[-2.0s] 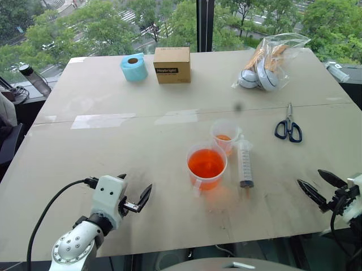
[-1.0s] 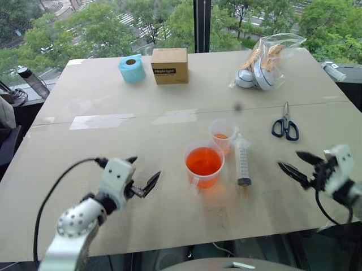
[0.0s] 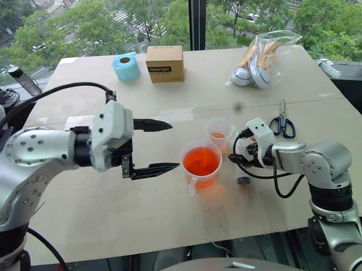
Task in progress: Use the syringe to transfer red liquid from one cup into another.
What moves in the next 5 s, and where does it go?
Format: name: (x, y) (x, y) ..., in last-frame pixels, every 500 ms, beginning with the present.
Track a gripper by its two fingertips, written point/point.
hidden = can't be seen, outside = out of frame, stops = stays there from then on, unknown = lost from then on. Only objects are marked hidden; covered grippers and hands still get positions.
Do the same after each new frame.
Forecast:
clear plastic syringe: (243, 162) (259, 146) (260, 98) (223, 100) (209, 99) (204, 102) (204, 123) (205, 128) (204, 129) (205, 128) (206, 122)
clear plastic plunger ring: (241, 136) (248, 121) (253, 60) (223, 57) (209, 57) (203, 61) (201, 92) (201, 100) (202, 100) (204, 98) (206, 89)
left gripper: (173, 127)/(180, 164) (178, 119)/(184, 156) (179, 84)/(188, 121) (176, 31)/(185, 69) (192, 43)/(195, 83) (197, 47)/(198, 86) (204, 71)/(205, 108) (207, 90)/(207, 108) (211, 95)/(207, 104) (212, 94)/(208, 101) (215, 84)/(210, 91)
right gripper: (228, 156)/(247, 148) (243, 139)/(256, 132) (245, 87)/(260, 78) (207, 92)/(226, 81) (192, 94)/(214, 81) (188, 98)/(209, 84) (189, 120)/(208, 106) (189, 125)/(208, 112) (189, 127)/(208, 113) (190, 125)/(209, 112) (192, 121)/(211, 108)

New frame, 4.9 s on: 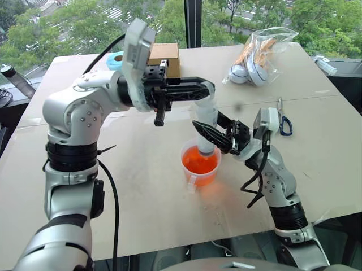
clear plastic syringe: (206, 123) (206, 119) (203, 118) (212, 87) (223, 71) (227, 78) (223, 87) (222, 91) (221, 94) (220, 89) (225, 79)
clear plastic plunger ring: (206, 90) (206, 82) (202, 79) (221, 33) (233, 21) (233, 34) (228, 44) (226, 54) (226, 62) (249, 95) (255, 174)
left gripper: (215, 86)/(210, 93) (214, 76)/(209, 85) (204, 58)/(207, 82) (193, 33)/(196, 60) (209, 26)/(215, 52) (233, 32)/(236, 50) (237, 40)/(234, 46) (235, 50)/(231, 54) (234, 58)/(230, 62) (228, 50)/(230, 74) (207, 30)/(213, 62)
right gripper: (192, 121)/(211, 108) (192, 121)/(211, 108) (190, 121)/(208, 108) (197, 89)/(217, 80) (209, 70)/(228, 63) (214, 76)/(231, 70) (210, 85)/(228, 76) (209, 87)/(227, 78) (209, 87)/(227, 78) (208, 81)/(227, 71) (214, 66)/(234, 59)

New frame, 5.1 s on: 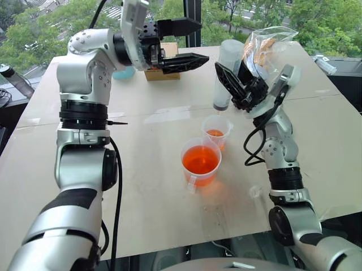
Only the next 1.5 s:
clear plastic syringe: (227, 76) (255, 83) (294, 147) (299, 163)
left gripper: (202, 25)/(209, 58) (166, 48)/(179, 75) (140, 122)/(156, 141) (137, 146)/(156, 161)
right gripper: (215, 62)/(236, 56) (242, 71)/(261, 63) (276, 138)/(287, 126) (285, 146)/(302, 133)

